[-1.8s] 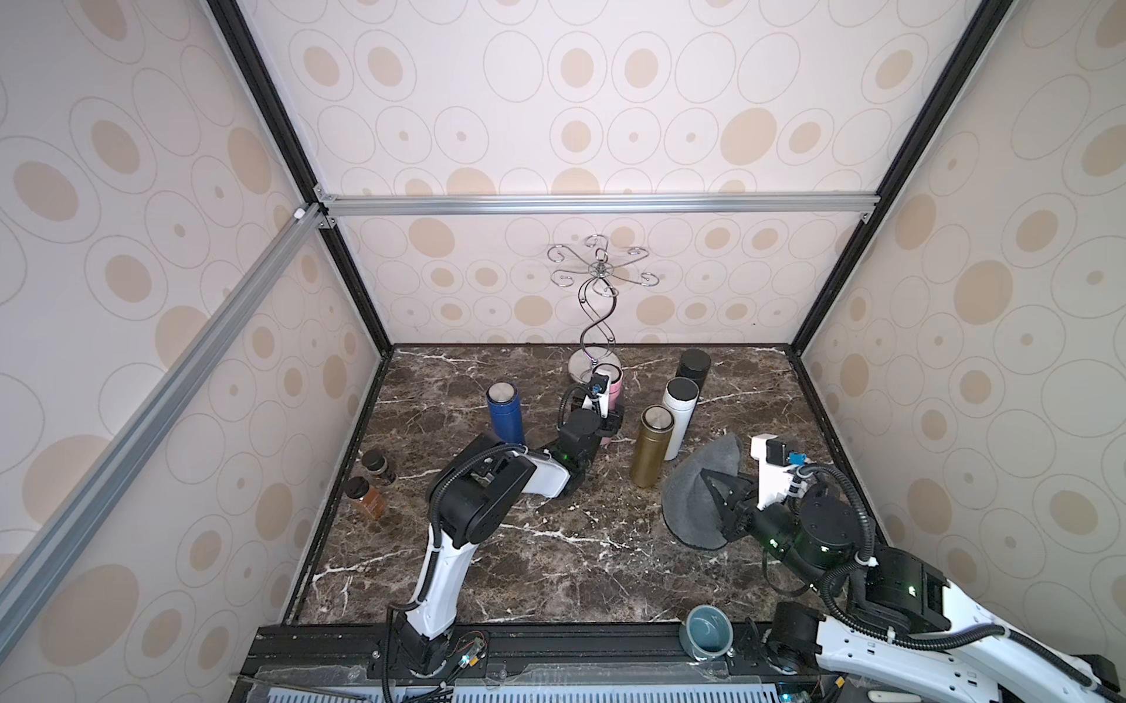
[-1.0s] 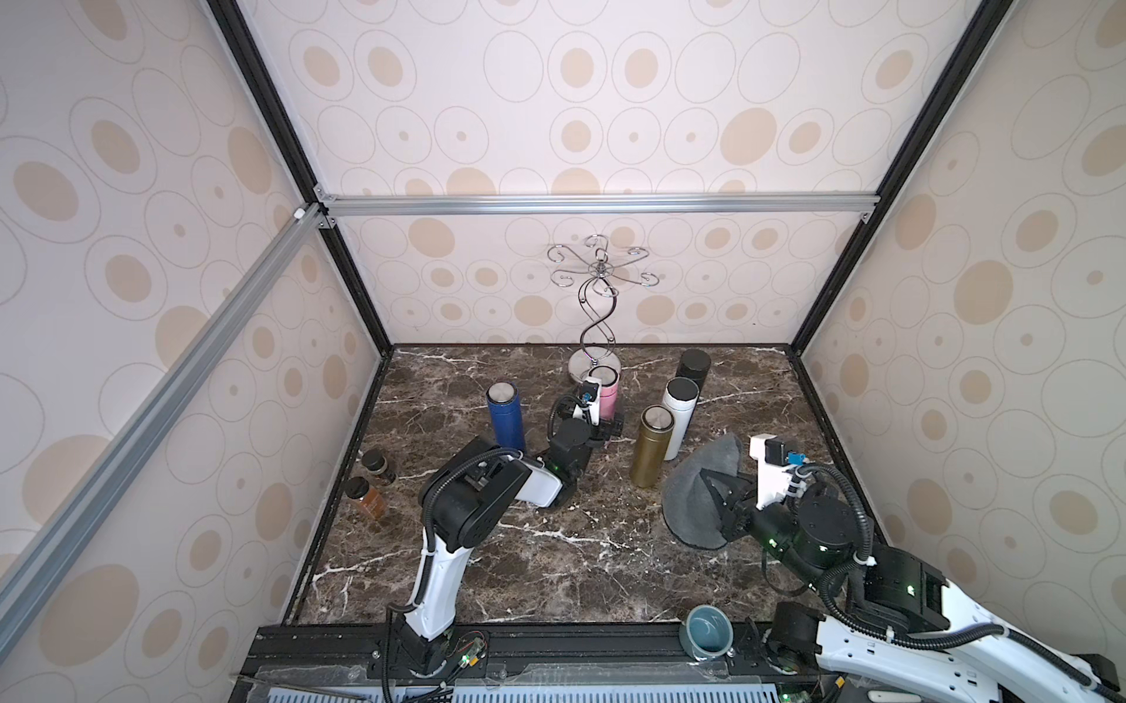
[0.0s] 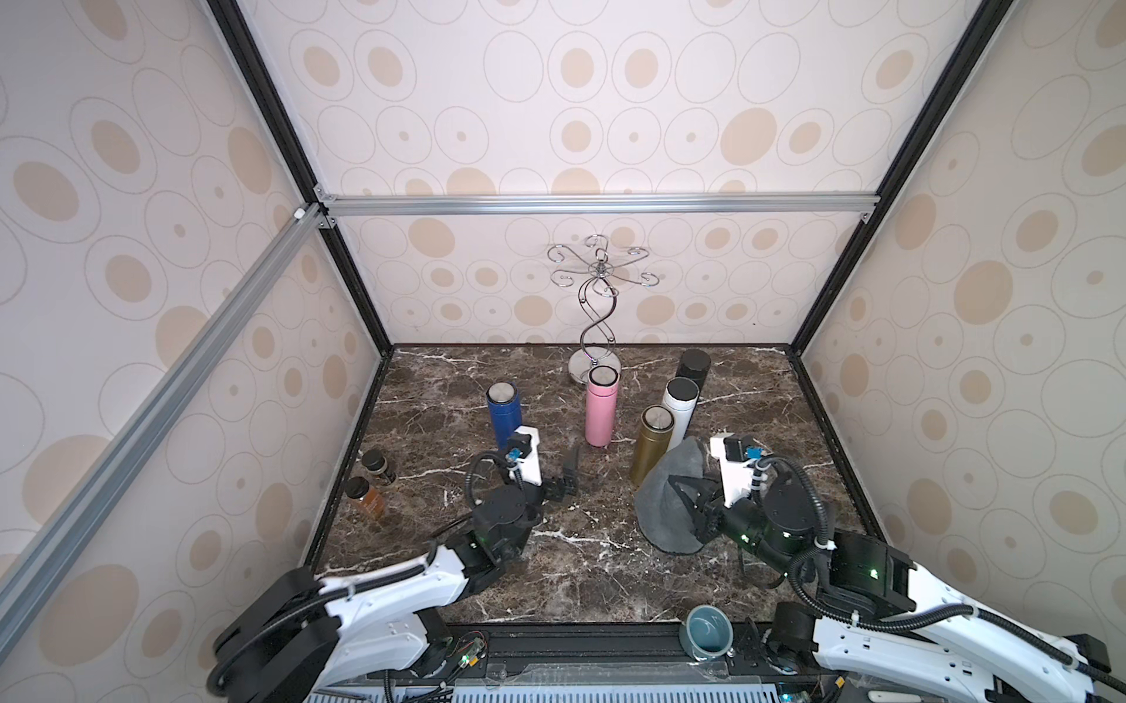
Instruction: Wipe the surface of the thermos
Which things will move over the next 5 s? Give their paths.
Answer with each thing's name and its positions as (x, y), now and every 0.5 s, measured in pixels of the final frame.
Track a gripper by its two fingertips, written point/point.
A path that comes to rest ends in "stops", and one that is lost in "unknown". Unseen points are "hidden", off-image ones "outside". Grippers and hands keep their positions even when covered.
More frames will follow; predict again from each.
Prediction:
grey cloth: (672, 501) (640, 501) (640, 501) (646, 496) (649, 494) (651, 495) (605, 506) (536, 483) (540, 497) (527, 518) (542, 517)
robot's left gripper: (528, 436)/(576, 444) (470, 450)/(519, 448) (483, 422)/(530, 421) (485, 406)/(530, 404) (486, 403)/(524, 400) (491, 401)/(520, 399) (476, 388)/(504, 383) (494, 411)/(516, 404) (484, 423)/(507, 415) (485, 425)/(509, 416) (478, 430)/(502, 419)
robot's right gripper: (671, 476)/(674, 475) (637, 477)/(640, 476) (638, 475)/(640, 473) (644, 471)/(647, 470) (646, 470)/(649, 469) (649, 471)/(652, 470) (599, 484)/(601, 483) (522, 456)/(524, 454) (540, 474)/(543, 473) (500, 496)/(503, 494) (521, 504)/(524, 502)

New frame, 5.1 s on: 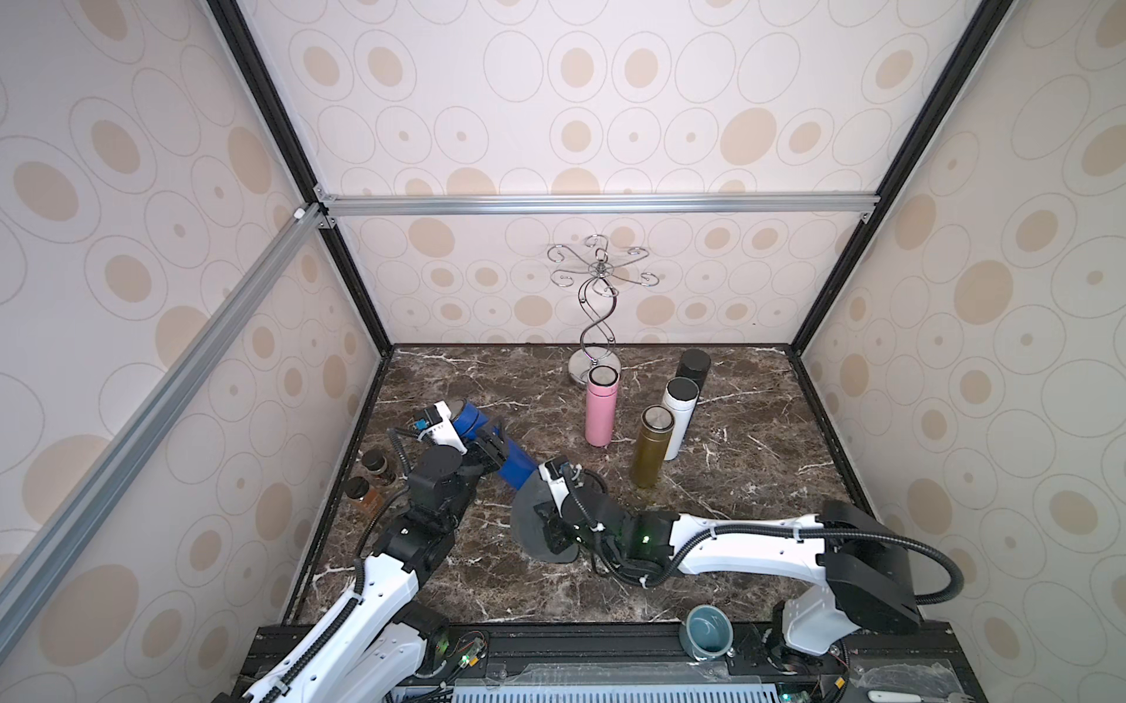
blue thermos: (493, 441) (519, 453) (526, 459) (535, 471) (538, 477) (540, 482) (541, 482) (541, 482) (541, 481) (535, 480) (525, 464)
grey cloth: (545, 517) (582, 487) (565, 485) (588, 524) (588, 500) (583, 478) (562, 458) (541, 439) (527, 429) (539, 455) (534, 484)
robot's left gripper: (477, 430)/(501, 418) (517, 425)/(540, 430) (534, 432)/(553, 448) (539, 438)/(555, 460) (550, 450)/(558, 481) (549, 443)/(559, 474) (537, 432)/(556, 453) (546, 456)/(567, 475) (544, 456)/(566, 475) (532, 451)/(556, 466) (515, 432)/(543, 441)
robot's right gripper: (537, 506)/(539, 504) (586, 464)/(588, 463) (556, 463)/(557, 462) (578, 501)/(579, 500) (581, 440)/(582, 439) (574, 470)/(575, 470) (625, 463)/(627, 462) (572, 391)/(575, 391) (507, 430)/(509, 429) (530, 454)/(533, 453) (549, 504)/(551, 502)

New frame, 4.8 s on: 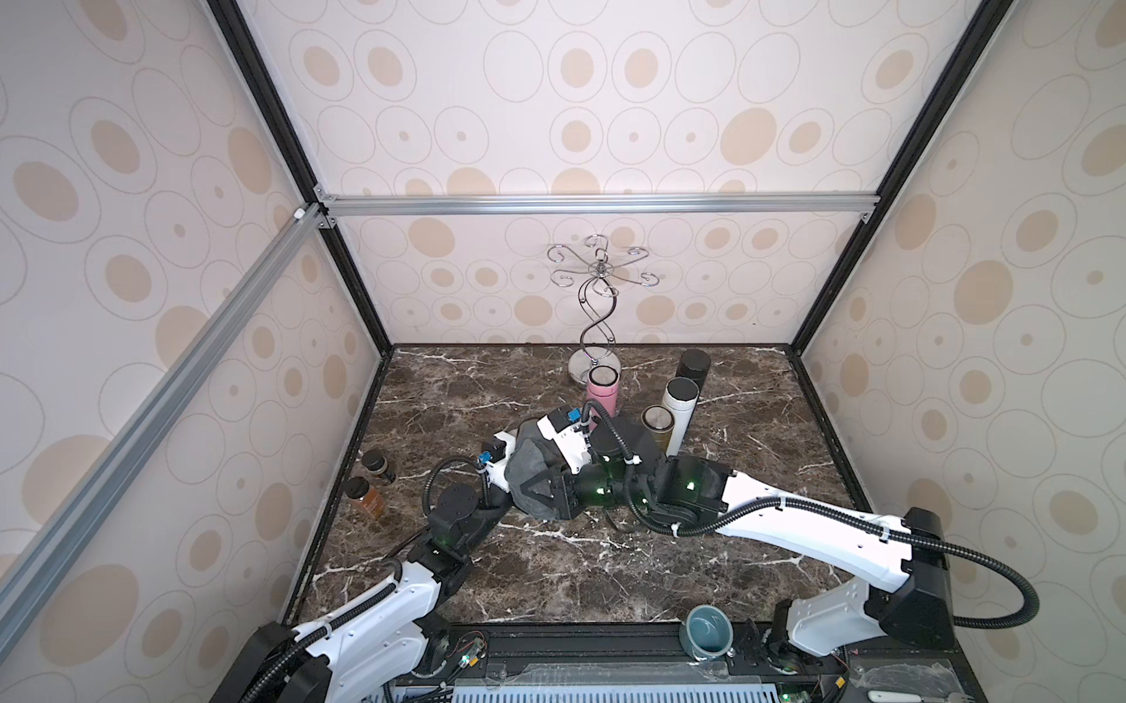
blue thermos: (530, 475) (518, 449) (507, 437) (501, 435) (499, 437) (494, 445) stops
grey cloth: (538, 467) (528, 509) (518, 520) (524, 511) (557, 510) (593, 501) (572, 486) (556, 481) (561, 499) (531, 496) (565, 494)
robot's left gripper: (525, 444)/(551, 457) (495, 411)/(525, 411) (487, 417)/(516, 412) (484, 416)/(513, 410) (482, 412)/(510, 407) (474, 420)/(494, 415) (484, 422)/(499, 418) (467, 419)/(485, 413) stops
robot's right gripper: (525, 489)/(527, 487) (536, 519)/(538, 516) (490, 480)/(493, 477) (502, 477)/(505, 475) (553, 487)/(556, 485) (604, 477)/(606, 477) (583, 457)/(584, 458) (553, 460)/(554, 460) (560, 478)/(561, 478) (536, 474)/(537, 475) (564, 472)/(564, 473)

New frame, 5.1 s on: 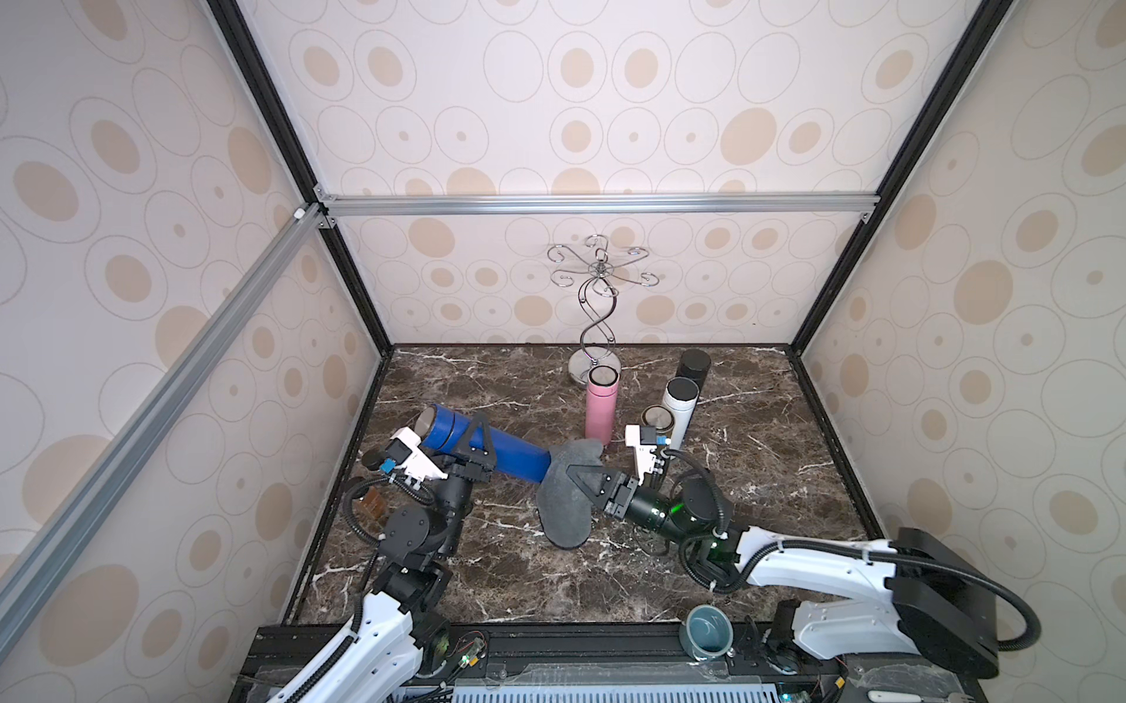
blue thermos: (486, 445) (530, 452) (535, 467) (537, 472) (528, 458) (517, 420) (517, 423) (509, 422) (515, 437) (555, 447) (573, 455)
grey cloth: (570, 494) (556, 415) (525, 411) (528, 419) (554, 463) (512, 538) (517, 500) (560, 484) (706, 469) (754, 500) (730, 498)
robot's left gripper: (466, 419)/(485, 414) (526, 418)/(551, 427) (539, 434)/(562, 450) (541, 436)/(565, 454) (524, 426)/(551, 436) (498, 392)/(525, 387) (498, 397)/(524, 391) (486, 396)/(514, 389) (497, 410)/(528, 410) (547, 419)/(576, 428) (568, 426)/(596, 437)
robot's right gripper: (567, 472)/(568, 472) (555, 400)/(557, 399) (507, 394)/(509, 393) (512, 405)/(515, 403) (560, 468)/(562, 465) (511, 517)/(514, 514) (501, 467)/(504, 465) (567, 470)/(570, 468) (713, 448)/(717, 447) (765, 478)/(769, 478) (737, 474)/(740, 475)

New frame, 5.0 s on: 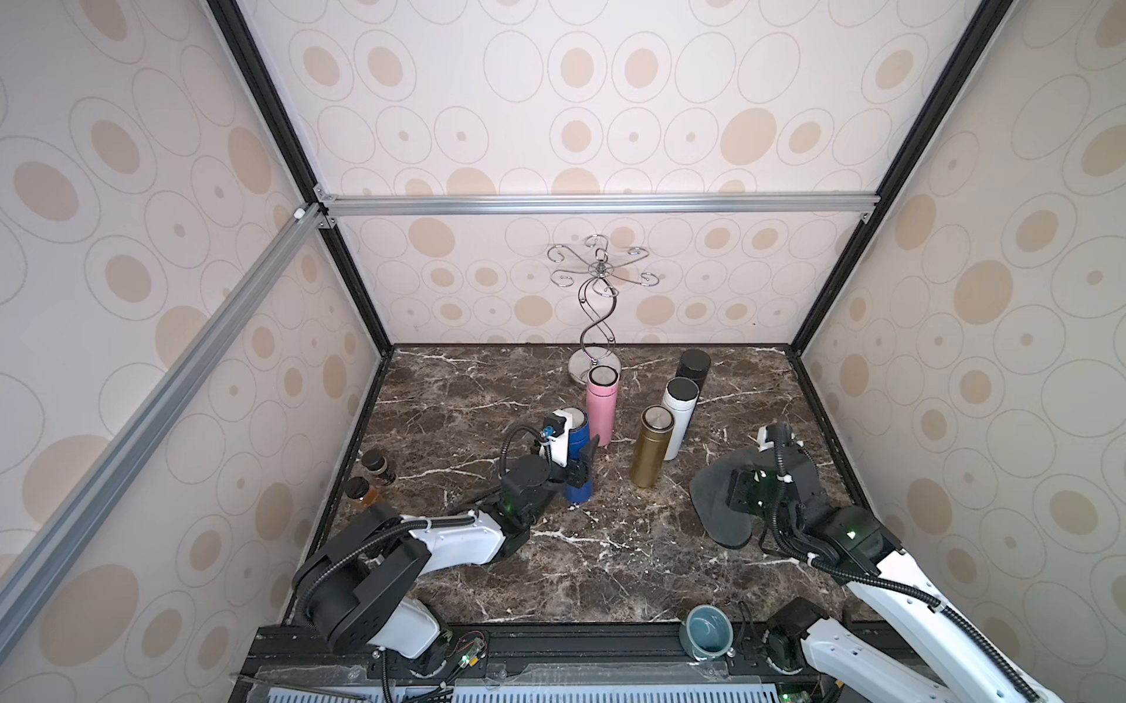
grey cloth: (728, 497) (723, 499) (723, 500) (723, 500) (722, 499) (718, 499) (711, 505) stops
robot's left gripper: (569, 426)/(597, 437) (580, 427)/(608, 438) (578, 426)/(607, 436) (578, 428)/(607, 438) (568, 422)/(612, 436) (559, 430)/(603, 445) (549, 427)/(595, 443) (515, 420)/(566, 431) (456, 421)/(511, 415) (408, 424)/(458, 409) (404, 445)/(451, 433)
robot's right gripper: (736, 474)/(739, 475) (731, 477)/(735, 478) (731, 479)/(734, 480) (731, 479)/(734, 480) (730, 479)/(733, 479) (730, 473)/(734, 474) (705, 487)/(723, 491) (701, 454)/(746, 465) (725, 422)/(770, 437) (767, 409)/(811, 431) (771, 420)/(817, 439)

